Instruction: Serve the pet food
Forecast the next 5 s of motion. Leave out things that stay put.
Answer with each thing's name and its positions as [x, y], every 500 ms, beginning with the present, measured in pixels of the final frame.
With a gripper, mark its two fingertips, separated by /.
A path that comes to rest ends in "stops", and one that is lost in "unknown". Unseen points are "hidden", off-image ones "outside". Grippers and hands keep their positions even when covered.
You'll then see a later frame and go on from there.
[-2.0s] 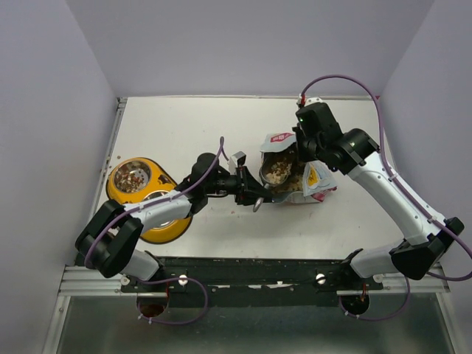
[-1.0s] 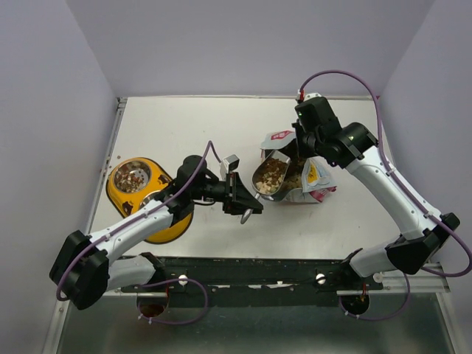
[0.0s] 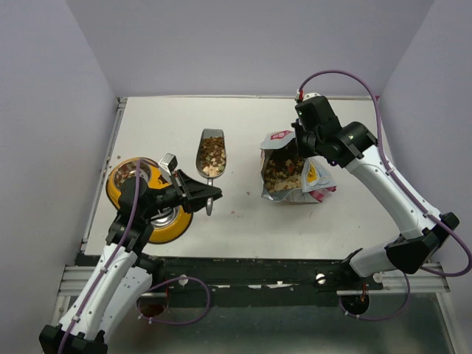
metal scoop: [211, 163] [185, 177] [165, 182] [157, 189] [155, 203] [153, 214] [154, 217] [156, 215] [157, 208] [156, 204] [155, 201]
robot's left gripper: [222, 192]/[222, 190] [202, 200]/[201, 198] [187, 199]/[186, 196] [182, 206]/[182, 203] [180, 218]/[180, 215] [178, 230]/[177, 227] [179, 236]/[178, 232] [181, 229]/[180, 226] [182, 219]/[182, 216] [183, 209]/[183, 206] [183, 204]/[183, 200]

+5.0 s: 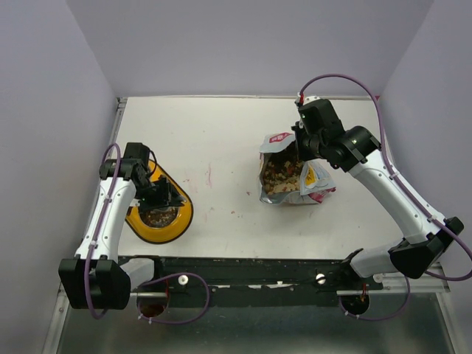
metal scoop: [155, 201] [156, 201] [158, 199] [167, 189] [187, 172] [220, 163] [232, 173] [236, 184] stops
pet food bag: [294, 170] [294, 170] [294, 171] [293, 172] [291, 175] [291, 178] stops
robot's left gripper: [183, 204]/[183, 200] [181, 202]/[181, 198] [180, 204]/[180, 201] [177, 204]/[177, 201] [200, 193]/[202, 190] [227, 188]/[228, 186] [234, 197]/[236, 195] [223, 208]/[233, 201] [245, 178]/[266, 175] [265, 177]/[277, 177] [266, 168]/[266, 168]
robot's right gripper: [298, 151]/[298, 151] [298, 151]/[298, 151] [298, 151]/[298, 151] [298, 151]/[298, 151] [299, 151]/[299, 151] [303, 153]/[303, 153] [304, 154]/[304, 154] [303, 154]/[303, 154] [303, 155]/[303, 155] [302, 156]/[302, 156] [301, 158]/[306, 157]

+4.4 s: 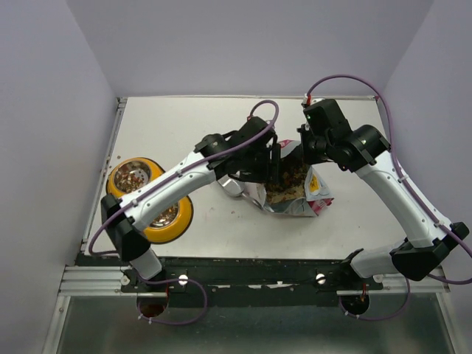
pet food bag: [291, 179] [290, 180] [289, 180] [278, 177] [267, 175] [263, 175] [264, 173] [265, 172] [267, 167] stops
robot's left gripper: [261, 180]/[279, 181] [267, 170]/[267, 170] [262, 158]/[262, 158] [250, 142]/[250, 142] [241, 134]/[241, 134] [239, 132]/[239, 132] [243, 131]/[243, 131] [242, 128]/[242, 127] [216, 82]/[236, 78] [229, 131]/[243, 114] [241, 139]/[250, 121]
robot's right gripper: [303, 156]/[303, 156] [304, 158]/[304, 158] [297, 179]/[309, 176] [295, 178]/[295, 178] [268, 169]/[286, 161] [242, 189]/[263, 172] [264, 175]/[288, 162] [284, 171]/[285, 170] stops

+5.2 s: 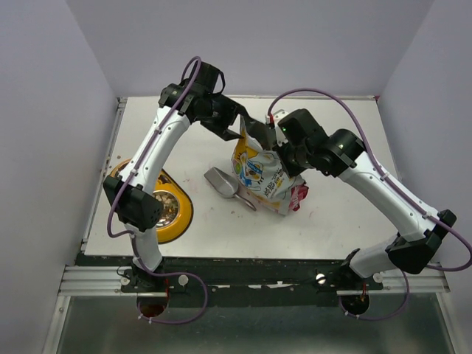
metal scoop: [226, 185] [226, 185] [226, 185] [226, 186] [222, 191] [218, 193] stops
pet food bag: [267, 167] [268, 167] [267, 168] [267, 172] [268, 180] [263, 184] stops
robot's left gripper: [243, 136]/[251, 120] [242, 133]/[252, 113] [244, 131]/[253, 115] [247, 123]/[247, 123] [241, 131]/[241, 131] [232, 136]/[232, 136] stops
robot's right gripper: [285, 167]/[285, 167] [285, 167]/[285, 167] [284, 168]/[284, 168] [287, 169]/[287, 169] [293, 180]/[293, 180] [274, 183]/[288, 174] [253, 158]/[261, 153] [260, 164]/[264, 161] [272, 173]/[276, 169] [284, 175]/[284, 175] [295, 182]/[299, 179]

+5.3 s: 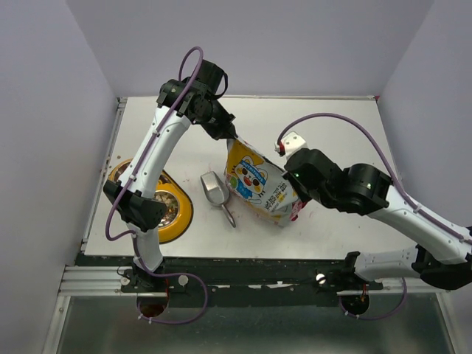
robot's right gripper: [297, 181]/[297, 181] [256, 171]/[273, 157] [248, 143]/[250, 141] [247, 143]/[247, 143] [246, 151]/[253, 146] [260, 154]/[261, 153] [264, 160]/[266, 158] [270, 163]/[270, 163] [279, 166]/[279, 166] [289, 172]/[289, 172] [295, 176]/[298, 174]

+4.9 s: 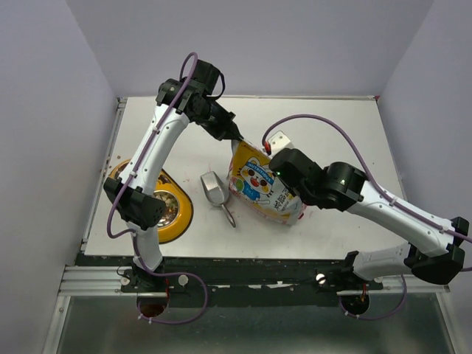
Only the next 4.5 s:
robot's right gripper: [292, 176]/[296, 173] [299, 178]/[299, 178] [309, 180]/[309, 180] [321, 186]/[321, 186] [290, 189]/[309, 172] [249, 158]/[262, 145] [241, 141]/[241, 141] [244, 142]/[246, 140] [256, 145]/[256, 145] [266, 149]/[269, 146]

